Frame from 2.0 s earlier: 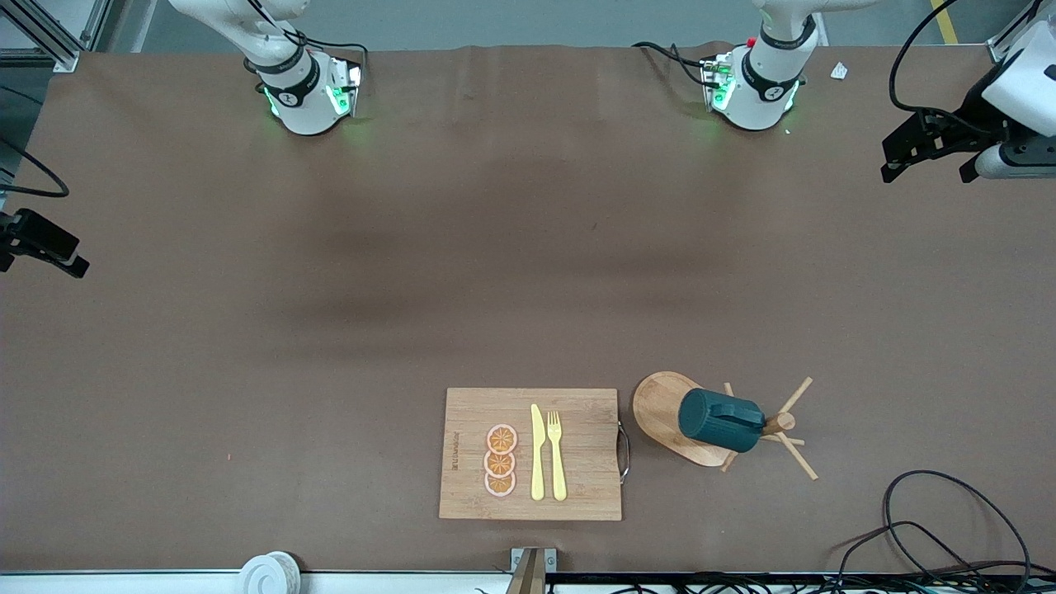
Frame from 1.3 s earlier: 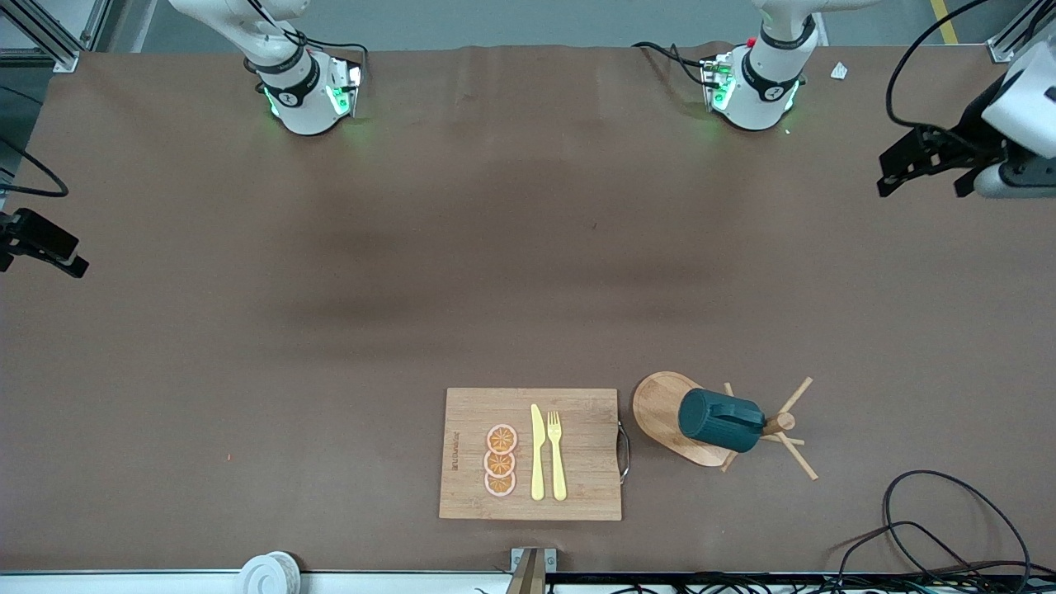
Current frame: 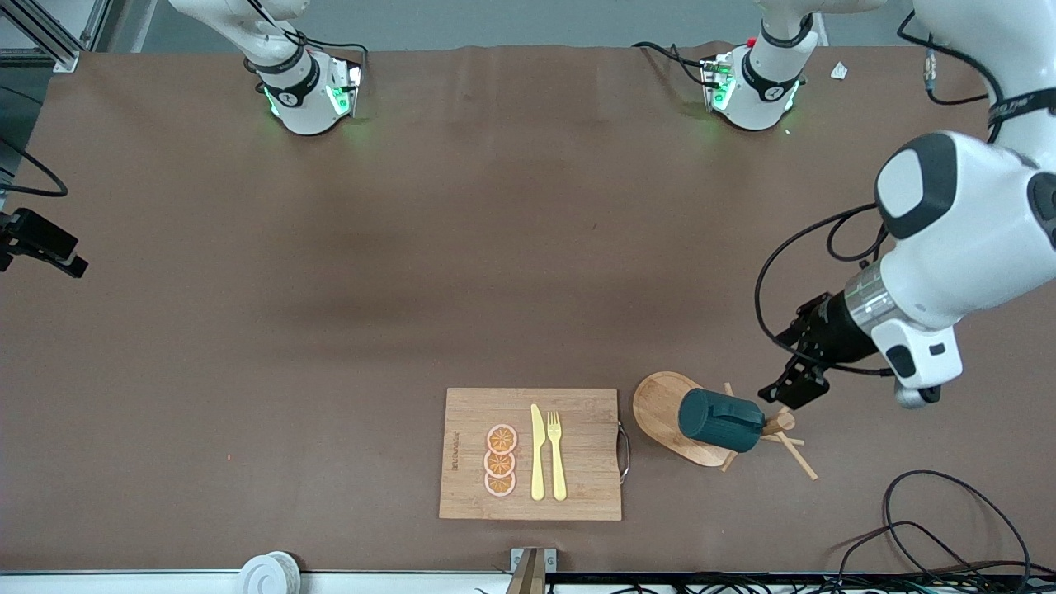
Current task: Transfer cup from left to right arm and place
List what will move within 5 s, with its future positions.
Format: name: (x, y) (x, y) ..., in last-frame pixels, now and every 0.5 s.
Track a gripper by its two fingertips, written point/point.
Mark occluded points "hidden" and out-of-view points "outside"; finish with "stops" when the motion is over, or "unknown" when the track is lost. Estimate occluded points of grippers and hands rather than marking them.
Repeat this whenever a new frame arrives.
dark teal cup: (721, 419) (721, 419) (721, 419) (717, 422) (697, 413) (645, 382) (567, 340) (512, 305) (498, 299) (496, 293) (495, 287)
robot's left gripper: (765, 396)/(777, 346) (734, 427)/(742, 376) (719, 444)/(718, 391) (708, 450)/(702, 397) (708, 448)/(702, 401) (650, 410)/(658, 365) (531, 337)/(561, 308) (481, 303)/(516, 285) (477, 303)/(513, 293) (472, 283)/(511, 274) (462, 252)/(501, 238)

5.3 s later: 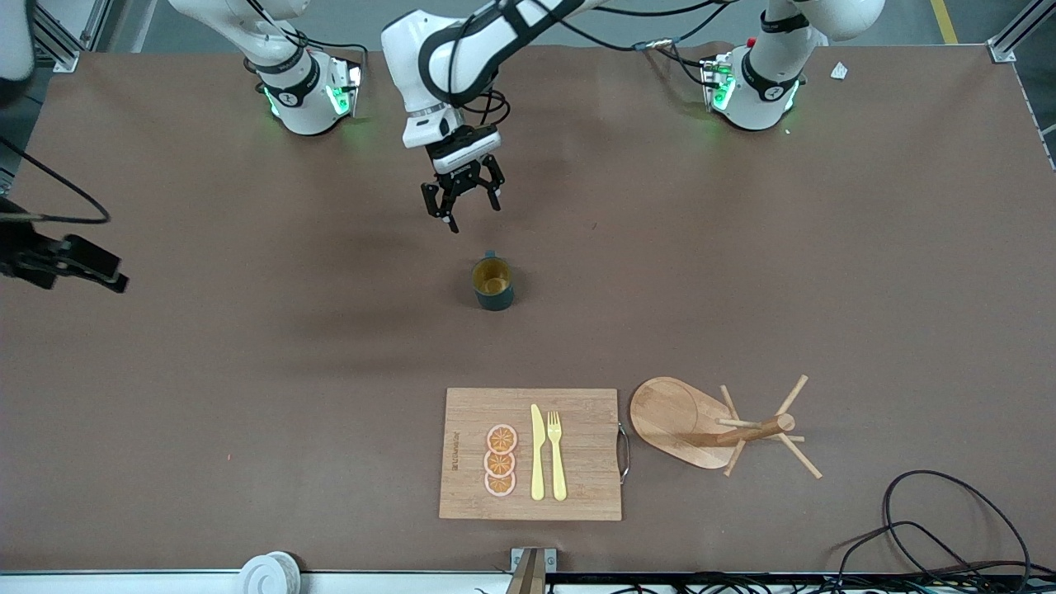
dark teal cup: (493, 282) (493, 282) (493, 282) (493, 282) (493, 282) (493, 282) hidden (401, 333) (251, 381) (239, 387) (226, 393)
robot's left gripper: (458, 231)/(495, 211) (507, 270)/(540, 237) (614, 286)/(654, 245) (802, 303)/(854, 263) (898, 283)/(961, 253) (912, 237)/(985, 225) (910, 214)/(982, 207) (890, 210)/(964, 208) (877, 208)/(951, 208) stops
robot's right gripper: (53, 281)/(120, 285) (151, 309)/(209, 309) (207, 337)/(259, 342) (356, 319)/(402, 337) (481, 282)/(521, 304) (497, 280)/(525, 295) (502, 288)/(504, 289) (418, 327)/(420, 327) (258, 373)/(260, 373) (228, 389)/(230, 389) (208, 403)/(233, 397)

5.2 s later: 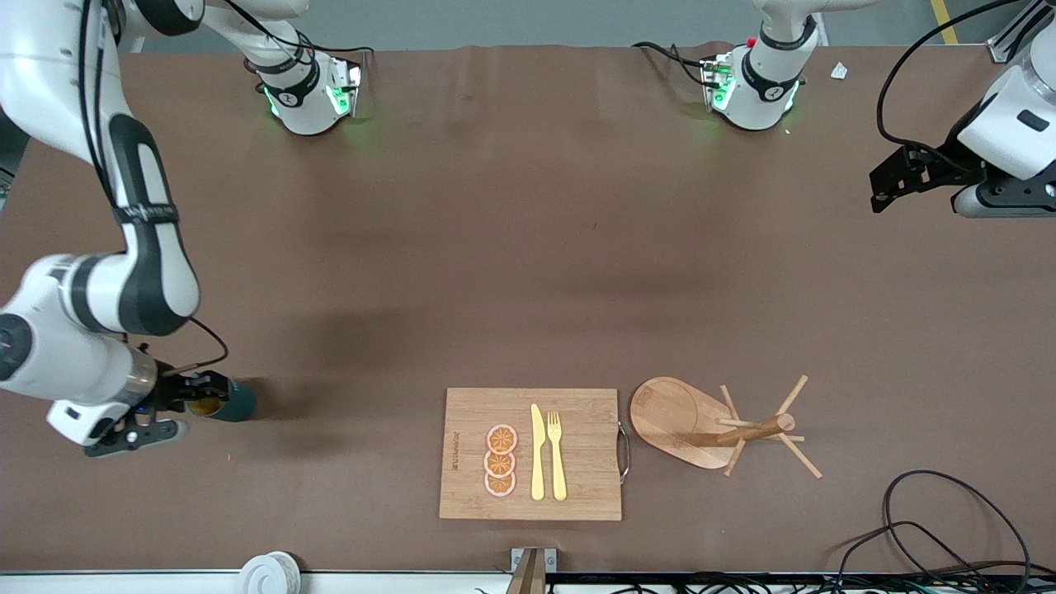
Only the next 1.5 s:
robot's right gripper: (177, 405)/(218, 395) (87, 326)/(151, 320) (64, 235)/(133, 231) (17, 230)/(93, 228)

